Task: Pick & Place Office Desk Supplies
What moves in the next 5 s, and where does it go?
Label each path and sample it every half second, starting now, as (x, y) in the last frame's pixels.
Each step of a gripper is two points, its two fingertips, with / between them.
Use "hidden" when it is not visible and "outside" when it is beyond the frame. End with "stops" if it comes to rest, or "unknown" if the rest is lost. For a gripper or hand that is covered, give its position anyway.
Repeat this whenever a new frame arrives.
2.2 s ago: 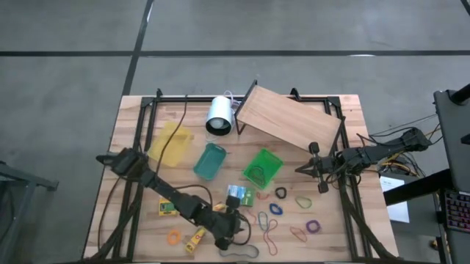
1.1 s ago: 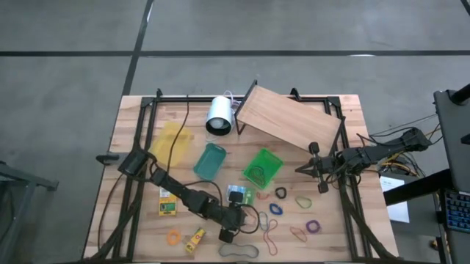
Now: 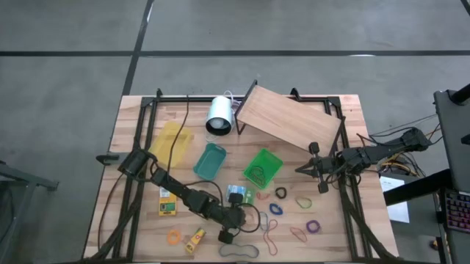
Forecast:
red rubber band: (250, 217) (250, 217) (255, 205) (262, 178) (259, 176) (257, 175) stops
robot's left gripper: (244, 222)/(244, 223) (247, 222)/(247, 222) (255, 202)/(255, 203) (261, 172)/(261, 173) (260, 172)/(260, 172) (257, 175)/(258, 176) (258, 172)/(259, 179) (256, 185)/(257, 192) (238, 220)/(237, 228) (223, 239)/(222, 247) (223, 238)/(223, 245)

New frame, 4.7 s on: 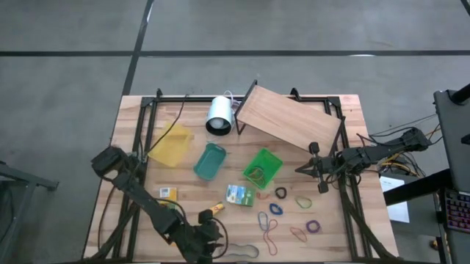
large blue rubber band: (239, 251) (239, 251) (239, 251) (239, 251) (238, 250) (238, 250) (240, 247) (243, 235) (250, 209) (264, 181) (264, 164)
robot's left gripper: (223, 238)/(223, 246) (223, 239)/(224, 246) (224, 242)/(224, 250) (222, 241)/(222, 248) (223, 242)/(223, 246) (223, 243)/(223, 243) (224, 239)/(224, 240) (234, 225)/(234, 225) (251, 195)/(251, 195) (262, 172)/(262, 172) (262, 151)/(262, 151)

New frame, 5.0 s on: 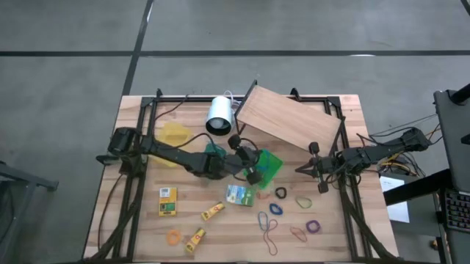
robot's left gripper: (262, 151)/(262, 151) (256, 164)/(257, 164) (252, 173)/(252, 173) (258, 170)/(258, 170) (258, 170)/(259, 170) (259, 167)/(261, 174) (264, 173)/(265, 182) (257, 197)/(258, 206) (245, 221)/(244, 231) (222, 198)/(220, 209) (219, 154)/(218, 163)

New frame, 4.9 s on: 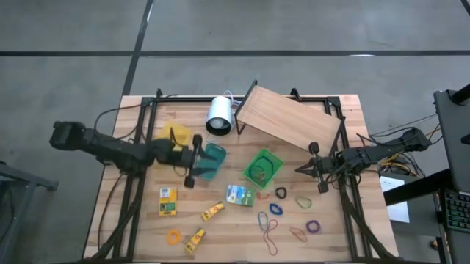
robot's left gripper: (219, 161)/(217, 170) (217, 151)/(215, 160) (199, 149)/(198, 159) (184, 145)/(183, 154) (183, 149)/(182, 158) stops

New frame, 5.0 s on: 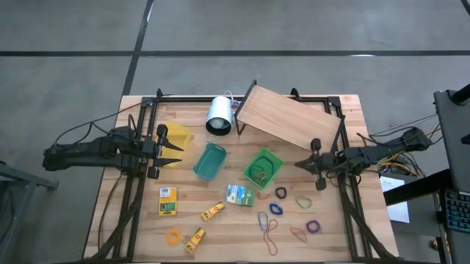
small orange rubber band: (264, 195) (264, 195) (264, 195) (264, 195) (264, 195) (264, 195) (264, 195) (265, 195) (264, 189) (263, 183) (261, 176)
robot's right gripper: (294, 164)/(294, 164) (288, 165)/(288, 164) (271, 175)/(271, 167) (269, 187)/(269, 181) (271, 200)/(270, 193) (267, 201)/(267, 195) (267, 200)/(267, 194) (267, 198)/(267, 195) (266, 196)/(266, 196) (264, 198)/(264, 198) (263, 178)/(263, 178)

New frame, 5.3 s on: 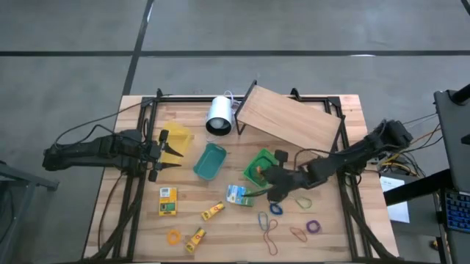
robot's right gripper: (260, 173)/(260, 173) (259, 176)/(259, 175) (258, 176)/(259, 171) (264, 178)/(265, 173) (290, 204)/(293, 199) (299, 218)/(302, 211) (299, 214)/(302, 208) (302, 210)/(305, 205) (303, 208)/(304, 207) (303, 208)/(303, 208) (294, 207)/(294, 207)

